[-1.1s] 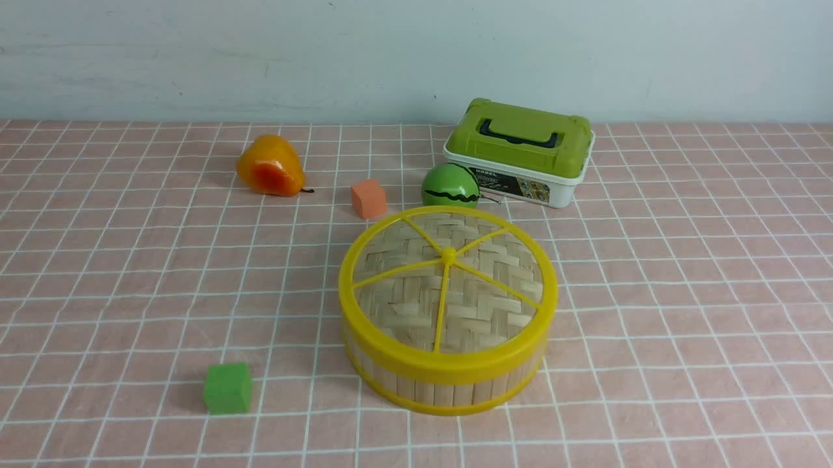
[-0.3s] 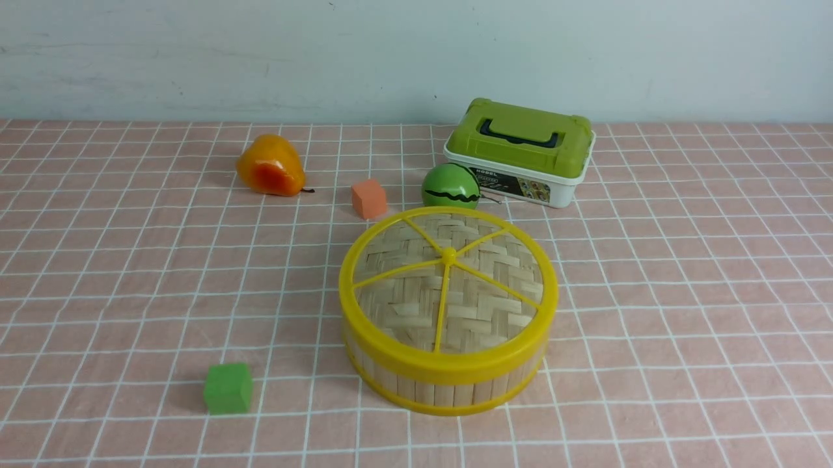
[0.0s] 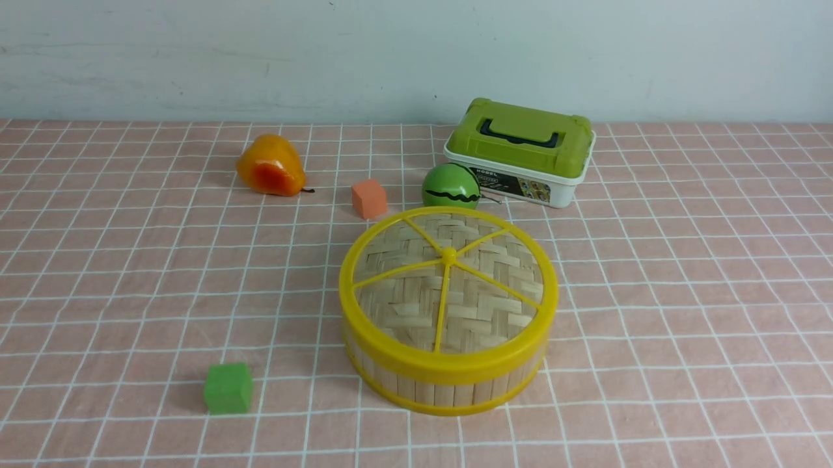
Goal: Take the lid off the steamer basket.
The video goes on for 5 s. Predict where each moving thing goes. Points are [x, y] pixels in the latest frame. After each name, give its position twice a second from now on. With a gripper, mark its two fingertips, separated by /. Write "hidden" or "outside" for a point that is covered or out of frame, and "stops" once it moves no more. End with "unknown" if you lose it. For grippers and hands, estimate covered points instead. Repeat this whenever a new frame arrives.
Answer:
yellow-rimmed woven steamer lid: [449, 286] [449, 286] [449, 286] [449, 286] [449, 286] [449, 286] [449, 286] [528, 207] [616, 188] [652, 283] [669, 328]
robot's right gripper: outside outside outside outside [675, 295]/[678, 293] [474, 228]/[500, 209] [434, 262]/[461, 244] [461, 169]/[469, 164] [711, 203]/[721, 200] [676, 286]/[684, 284] [669, 266]/[709, 259]

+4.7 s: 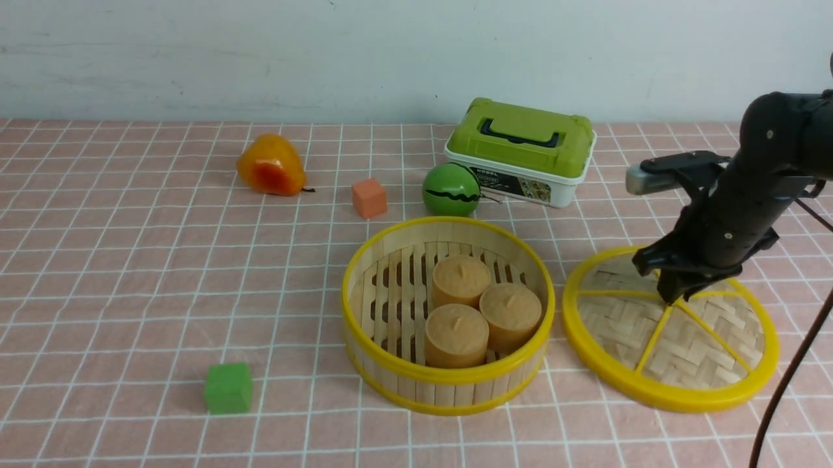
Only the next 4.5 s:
robot's right gripper: [666, 293]/[678, 290] [719, 220]/[773, 211] outside outside outside outside outside stops

